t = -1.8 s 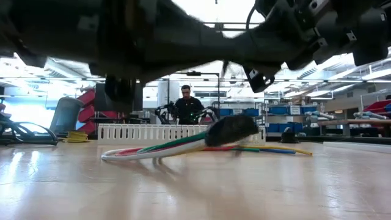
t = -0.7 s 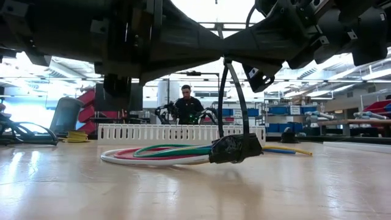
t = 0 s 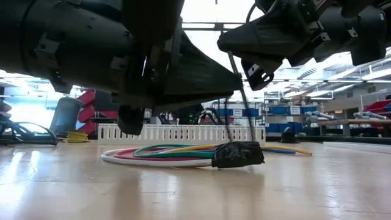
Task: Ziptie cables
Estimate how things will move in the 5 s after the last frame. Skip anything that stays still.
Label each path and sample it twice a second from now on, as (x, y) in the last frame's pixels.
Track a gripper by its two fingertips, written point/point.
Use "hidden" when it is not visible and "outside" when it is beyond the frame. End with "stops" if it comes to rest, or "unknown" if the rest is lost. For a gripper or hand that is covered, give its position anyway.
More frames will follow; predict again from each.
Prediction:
multicolored cable bundle with black taped end: (205, 155) (205, 155) (205, 155) (205, 155) (205, 155) (205, 155) (205, 155) (204, 155) (201, 154) (198, 153) (194, 153)
black zip tie: (239, 112) (235, 112) (232, 113) (257, 111) (276, 121) (273, 163) (273, 164) (273, 164) (271, 164) (269, 164) (274, 161)
robot's left gripper: (234, 87)/(237, 84) (233, 70)/(236, 67) (227, 50)/(229, 45) (219, 60)/(221, 56) (168, 36)/(168, 34) (170, 89)/(169, 89) (178, 121)/(174, 117) (181, 166)/(174, 176) (181, 186)/(181, 186) (177, 172)/(177, 172) (173, 172)/(173, 172)
robot's right gripper: (220, 42)/(220, 42) (219, 37)/(219, 37) (224, 39)/(224, 39) (248, 37)/(248, 37) (265, 24)/(265, 24) (263, 37)/(263, 37) (352, 100)/(352, 100) (356, 81)/(355, 81) (333, 89)/(333, 89) (315, 128)/(301, 129) (291, 190)/(284, 186)

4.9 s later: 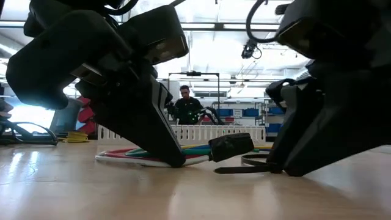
multicolored cable bundle with black taped end: (195, 153) (188, 152) (197, 131) (197, 119) (197, 113) (197, 121) (197, 123) (204, 141) (210, 156) stops
black zip tie: (268, 164) (299, 145) (263, 82) (265, 110) (229, 130) (235, 137) (232, 137) (210, 136) (192, 136) stops
robot's left gripper: (173, 173)/(173, 173) (165, 163)/(165, 163) (199, 125)/(199, 125) (231, 81)/(231, 81) (232, 83)/(232, 83) (218, 105)/(218, 105) (219, 110)/(219, 110) (223, 105)/(224, 104) (201, 134)/(203, 133) (175, 147)/(174, 148) (157, 103)/(154, 102)
robot's right gripper: (292, 186)/(279, 179) (274, 140)/(274, 140) (238, 61)/(238, 61) (222, 54)/(222, 54) (221, 25)/(220, 36) (293, 55)/(289, 61) (259, 116)/(258, 117) (223, 111)/(223, 113) (223, 111)/(223, 112) (227, 111)/(227, 112) (231, 113)/(231, 114)

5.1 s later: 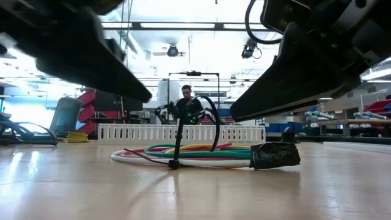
black zip tie: (191, 136) (191, 136) (191, 136) (191, 136) (191, 136) (191, 136) (190, 136) (190, 136) (194, 134) (201, 133) (202, 133)
robot's left gripper: (149, 98)/(146, 95) (100, 132)/(88, 136) (116, 150)/(107, 157) (105, 151)/(92, 159) (127, 138)/(116, 147) (144, 146)/(137, 151) (156, 161)/(149, 166) (166, 168)/(161, 172) (178, 152)/(177, 153) (200, 129)/(200, 129) (201, 126)/(201, 126)
robot's right gripper: (233, 112)/(233, 113) (222, 93)/(223, 95) (223, 83)/(223, 86) (199, 77)/(199, 78) (178, 74)/(178, 74) (194, 52)/(194, 52) (195, 49)/(195, 50) (201, 42)/(201, 43) (201, 41)/(201, 42) (232, 115)/(232, 116) (213, 131)/(215, 132)

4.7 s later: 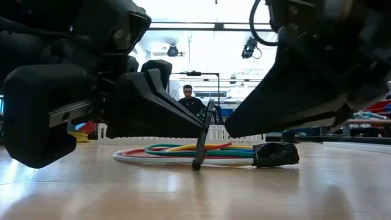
multicolored cable bundle with black taped end: (210, 155) (209, 155) (206, 155) (201, 153) (197, 146) (195, 141) (194, 140) (191, 135) (187, 132) (190, 135) (193, 138)
black zip tie: (205, 133) (199, 133) (191, 133) (185, 131) (175, 120) (169, 114) (165, 110) (162, 104) (158, 103) (158, 106) (157, 115)
robot's left gripper: (201, 128)/(201, 128) (201, 127)/(201, 127) (198, 123)/(198, 123) (171, 110)/(171, 110) (132, 117)/(132, 117) (123, 123)/(122, 123) (143, 126)/(140, 128) (148, 124)/(146, 126) (138, 139)/(134, 143) (149, 127)/(141, 136) (163, 148)/(160, 153)
robot's right gripper: (227, 126)/(227, 127) (205, 136)/(209, 139) (183, 128)/(189, 132) (169, 125)/(169, 125) (159, 113)/(159, 113) (153, 110)/(153, 110) (149, 104)/(149, 104) (146, 99)/(146, 99) (141, 92)/(141, 93) (139, 91)/(139, 91) (131, 74)/(131, 74)

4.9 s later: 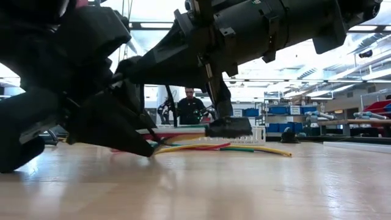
multicolored cable bundle with black taped end: (191, 136) (198, 142) (197, 145) (198, 145) (199, 144) (201, 143) (201, 139) (202, 135) stops
black zip tie: (157, 113) (159, 121) (160, 130) (164, 140) (168, 149) (174, 155) (187, 149) (199, 143) (204, 142) stops
robot's left gripper: (161, 142)/(154, 150) (162, 156)/(162, 156) (159, 159)/(159, 159) (158, 159)/(158, 159) (171, 150)/(171, 150) (179, 151)/(179, 151) (201, 130)/(201, 130) (200, 133)/(200, 133) (199, 135)/(199, 135) stops
robot's right gripper: (131, 75)/(131, 75) (135, 90)/(136, 91) (140, 100)/(152, 116) (174, 88)/(184, 107) (167, 15)/(170, 30) (198, 90)/(195, 89) (213, 114)/(209, 112) (173, 157)/(171, 149) (163, 146)/(163, 141) (165, 145)/(165, 145) (154, 140)/(156, 136)

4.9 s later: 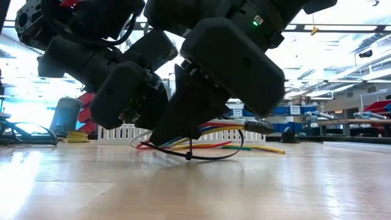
multicolored cable bundle with black taped end: (203, 134) (202, 144) (202, 145) (203, 144) (203, 142) (204, 141) (204, 138) (205, 136) (207, 126) (209, 120) (213, 138)
black zip tie: (204, 143) (208, 147) (208, 147) (209, 147) (210, 147) (210, 147) (209, 143) (218, 132) (213, 120) (206, 115) (203, 126)
robot's left gripper: (199, 135)/(199, 135) (191, 147)/(191, 147) (189, 149)/(189, 149) (191, 147)/(191, 147) (194, 144)/(194, 144) (194, 144)/(194, 144) (196, 141)/(196, 141) (195, 141)/(195, 141) (211, 111)/(211, 111) (206, 117)/(206, 117) (199, 129)/(199, 128)
robot's right gripper: (155, 140)/(156, 137) (153, 176)/(156, 168) (154, 129)/(156, 124) (203, 129)/(199, 124) (200, 147)/(196, 142) (202, 152)/(196, 148) (193, 191)/(192, 189) (190, 147)/(190, 147) (168, 97)/(168, 97) (168, 68)/(168, 68) (174, 71)/(174, 71)

